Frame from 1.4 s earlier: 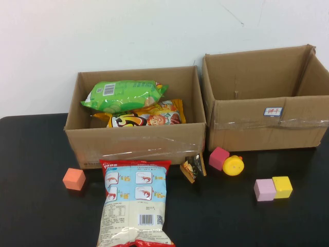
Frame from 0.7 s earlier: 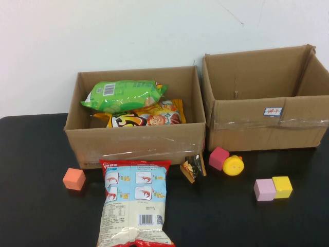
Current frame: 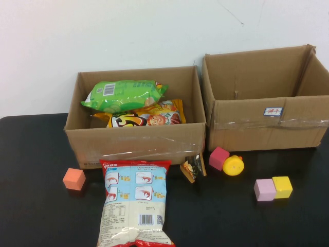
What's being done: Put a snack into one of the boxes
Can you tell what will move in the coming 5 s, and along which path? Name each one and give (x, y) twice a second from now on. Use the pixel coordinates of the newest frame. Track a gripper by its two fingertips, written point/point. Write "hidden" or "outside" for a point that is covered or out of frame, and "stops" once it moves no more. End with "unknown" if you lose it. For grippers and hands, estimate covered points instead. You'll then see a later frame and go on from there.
robot's left gripper: outside outside outside outside outside (14, 220)/(14, 219) (14, 206)/(15, 206) (10, 207)/(10, 207) stops
robot's right gripper: outside outside outside outside outside outside (310, 155)/(321, 152) (213, 172)/(233, 165) (193, 165)/(211, 158) (193, 166)/(208, 161) (194, 170)/(195, 169)

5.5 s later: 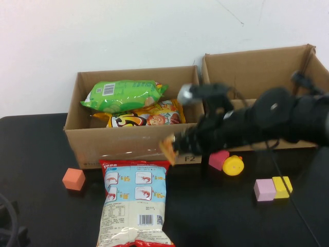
small black and orange snack packet: (176, 147) (245, 42) hidden hidden hidden hidden hidden hidden hidden hidden hidden
blue, cream and red shrimp cracker bag: (135, 205) (135, 205) (135, 205) (135, 205) (135, 205) (135, 205) (135, 205) (135, 205) (136, 205) (141, 206) (154, 210)
robot's left gripper: (13, 209)/(13, 209) (14, 213)/(15, 213) (15, 220)/(15, 220) (18, 219)/(18, 219) (19, 218)/(19, 218) (33, 243)/(33, 243) (55, 243)/(55, 243) (67, 201)/(93, 193) (103, 187)/(129, 183) (117, 200)/(139, 194) (142, 201)/(148, 198)
robot's right gripper: (181, 145)/(183, 145) (248, 44)/(249, 44) (239, 64)/(255, 65) (237, 25)/(258, 23) (265, 102)/(273, 97) (282, 174)/(282, 174) outside outside outside outside outside

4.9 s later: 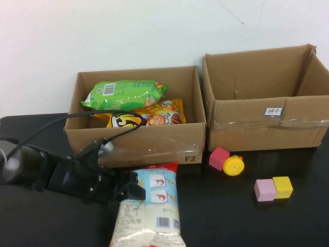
blue, cream and red shrimp cracker bag: (148, 210) (180, 212) (164, 111) (146, 52) (129, 55) (111, 67) (91, 92) (108, 91) (124, 91) (138, 91) (138, 91)
robot's left gripper: (137, 199)/(144, 196) (165, 201)/(168, 197) (172, 135)/(174, 132) (113, 30)/(118, 26) (112, 41)/(126, 25) outside (93, 55)/(93, 55) (49, 87)/(49, 87) (129, 64)/(129, 64) outside outside

